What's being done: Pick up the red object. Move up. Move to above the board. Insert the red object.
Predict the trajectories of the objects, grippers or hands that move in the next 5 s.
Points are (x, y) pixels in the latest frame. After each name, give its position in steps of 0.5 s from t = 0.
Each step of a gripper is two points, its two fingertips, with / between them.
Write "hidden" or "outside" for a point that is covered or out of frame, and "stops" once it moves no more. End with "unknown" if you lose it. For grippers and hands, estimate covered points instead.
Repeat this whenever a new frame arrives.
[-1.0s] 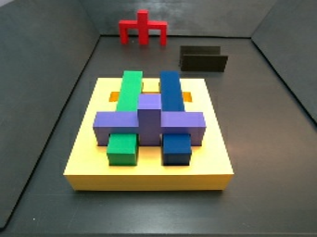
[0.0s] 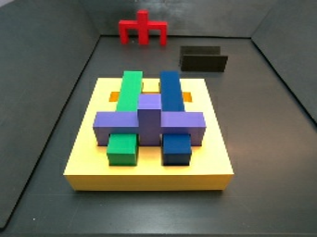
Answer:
red three-pronged block: (143, 28) (143, 28) (143, 28) (143, 28) (143, 28) (143, 28) (142, 27) (141, 26) (141, 26) (140, 25) (139, 4)
robot gripper: outside (126, 13)/(154, 14) (127, 17)/(155, 19) (130, 19)/(157, 20) (129, 19)/(157, 20) (129, 19)/(157, 20) (136, 18)/(149, 19) (135, 17)/(148, 18) (135, 18)/(147, 19) (134, 17)/(147, 18) outside

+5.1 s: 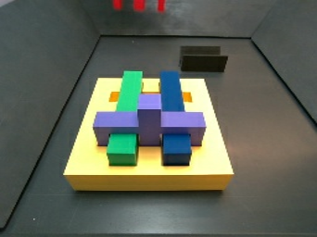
red three-pronged block: (139, 0) hidden hidden hidden hidden (150, 5) (149, 29) (152, 55) (153, 58) (152, 59) (150, 65)
robot gripper: outside outside outside outside outside outside (135, 12)/(163, 13) (139, 43)/(166, 43) (140, 46)/(166, 46) (140, 48)/(165, 48) (138, 54)/(162, 54)

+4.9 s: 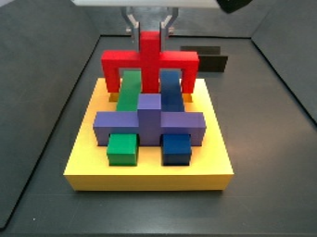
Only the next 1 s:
red three-pronged block: (150, 63) (149, 73) (150, 74)
robot gripper: (138, 52)/(162, 52) (137, 62)/(160, 62) (138, 65)/(161, 65)

